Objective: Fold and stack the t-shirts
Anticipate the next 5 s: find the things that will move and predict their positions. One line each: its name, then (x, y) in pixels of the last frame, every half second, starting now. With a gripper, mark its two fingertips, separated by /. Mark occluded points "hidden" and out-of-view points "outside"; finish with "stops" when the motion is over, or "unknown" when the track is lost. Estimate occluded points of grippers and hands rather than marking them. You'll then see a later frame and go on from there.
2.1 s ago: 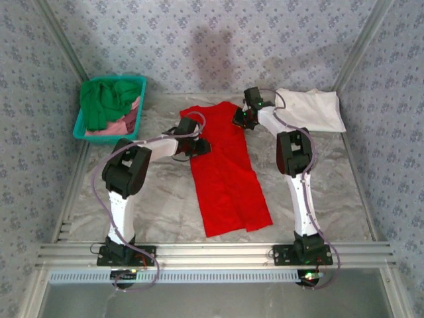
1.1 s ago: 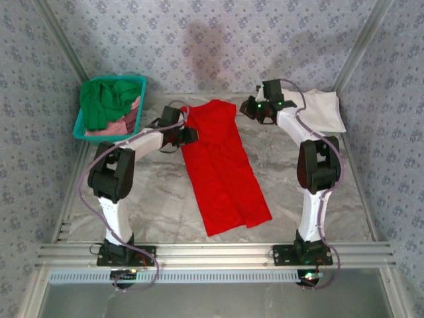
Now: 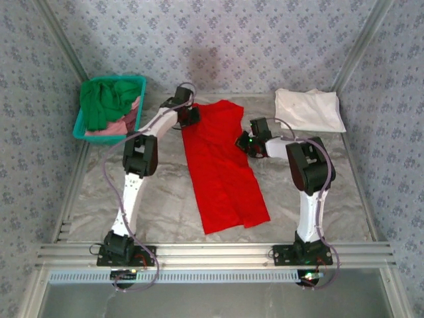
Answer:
robot's left gripper: (198, 120)/(198, 120) (195, 124)/(200, 122) (198, 122)/(206, 119) (201, 128)/(206, 126) (208, 131)/(208, 130) (197, 123)/(199, 122) (199, 133)/(207, 131) (204, 132)/(207, 131) (200, 134)/(207, 132) (202, 135)/(207, 133) (208, 132)/(213, 130)

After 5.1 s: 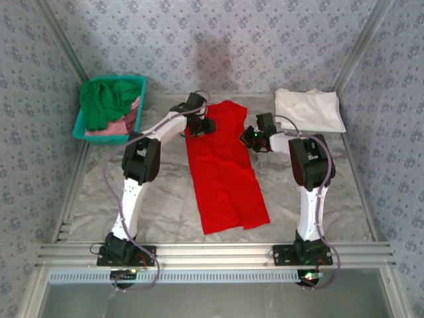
red t-shirt: (223, 168) (223, 168) (223, 168) (223, 167) (222, 158) (219, 149) stops
robot's left gripper: (206, 133)/(213, 131) (209, 134)/(210, 134) (207, 128)/(207, 128) (195, 132)/(195, 132) (200, 123)/(200, 123) (191, 114)/(191, 114) (179, 130)/(186, 126) (190, 193)/(199, 190) (187, 202)/(196, 199) (192, 204)/(199, 202) (192, 203)/(192, 203)
robot's right gripper: (241, 139)/(241, 140) (240, 139)/(241, 140) (241, 139)/(241, 139) (240, 138)/(241, 139) (240, 133)/(240, 134) (239, 121)/(240, 123) (241, 135)/(246, 139) (249, 184)/(255, 189) (248, 188)/(255, 191) stops

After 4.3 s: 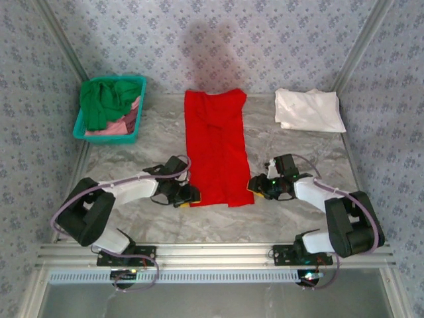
red t-shirt: (217, 148) (217, 148) (217, 148) (216, 148) (216, 148) (214, 152) (212, 152) (210, 147) (209, 140) stops
robot's left gripper: (189, 204)/(198, 201) (194, 204)/(194, 204) (191, 201)/(191, 201) (189, 203)/(189, 203) (189, 202)/(189, 202) (187, 203)/(187, 203) (185, 223)/(185, 223) (183, 187)/(183, 187) (183, 151)/(183, 151) (177, 129)/(186, 127) (178, 163)/(182, 162)
robot's right gripper: (248, 188)/(254, 192) (248, 190)/(254, 194) (245, 191)/(251, 194) (241, 200)/(247, 204) (243, 201)/(246, 203) (239, 199)/(239, 199) (241, 212)/(241, 213) (238, 177)/(239, 177) (235, 153)/(235, 153) (231, 127)/(236, 130) (227, 162)/(230, 163)

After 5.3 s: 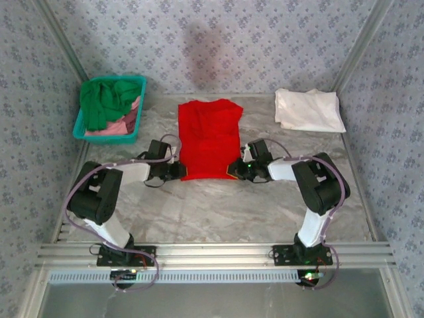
red t-shirt: (209, 139) (209, 146) (209, 148) (209, 150) (209, 150) (208, 150) (208, 150) (208, 150) (209, 158) (209, 165) (210, 155)
robot's left gripper: (184, 174)/(186, 173) (180, 181)/(182, 180) (169, 186)/(177, 182) (182, 189)/(191, 185) (184, 187)/(185, 187) (179, 183)/(179, 183) (179, 184)/(179, 184) (179, 185)/(179, 185) (179, 184)/(179, 184) (183, 205)/(183, 205) (185, 160)/(185, 160)
robot's right gripper: (227, 172)/(229, 173) (229, 179)/(230, 180) (226, 186)/(228, 186) (226, 186)/(227, 186) (226, 185)/(228, 186) (243, 178)/(248, 182) (232, 190)/(239, 194) (228, 187)/(234, 191) (233, 184)/(233, 185) (237, 201)/(237, 201) (241, 153)/(242, 154)

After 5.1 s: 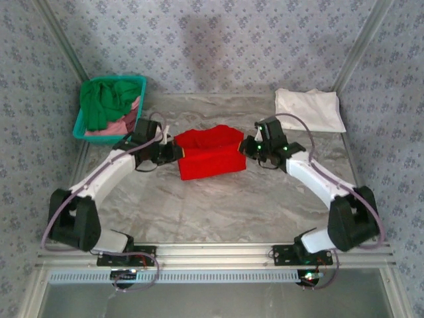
red t-shirt: (211, 152) (209, 146) (209, 147) (211, 144) (211, 143) (211, 143) (210, 142) (214, 137) (237, 118) (267, 106) (291, 103)
robot's left gripper: (183, 155)/(183, 155) (175, 125)/(185, 122) (182, 145)/(190, 143) (186, 156)/(190, 155) (186, 154)/(189, 153) (186, 154)/(189, 153) (186, 154)/(189, 153) (177, 145)/(187, 143) (166, 144)/(180, 141) (179, 145)/(197, 146) (202, 142)/(218, 152)
robot's right gripper: (240, 148)/(241, 148) (229, 114)/(235, 118) (223, 133)/(226, 134) (226, 145)/(229, 147) (233, 135)/(246, 141) (229, 141)/(242, 145) (223, 140)/(229, 142) (233, 132)/(234, 133) (256, 106)/(257, 106) (281, 91)/(282, 90) (319, 87)/(320, 86)

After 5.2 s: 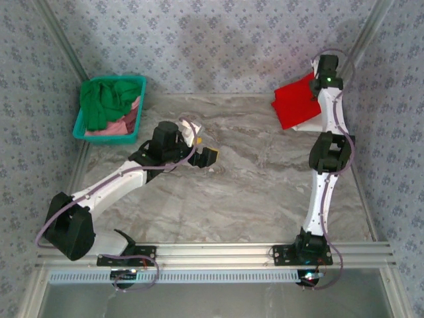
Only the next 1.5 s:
red t-shirt: (300, 101) (300, 110) stops
robot's left gripper: (201, 141)/(218, 152) (175, 127)/(196, 137) (124, 149)/(150, 149) (114, 163)/(137, 159)
robot's right gripper: (323, 86)/(327, 85) (318, 90)/(338, 89) (284, 137)/(308, 142) (288, 153)/(311, 156)

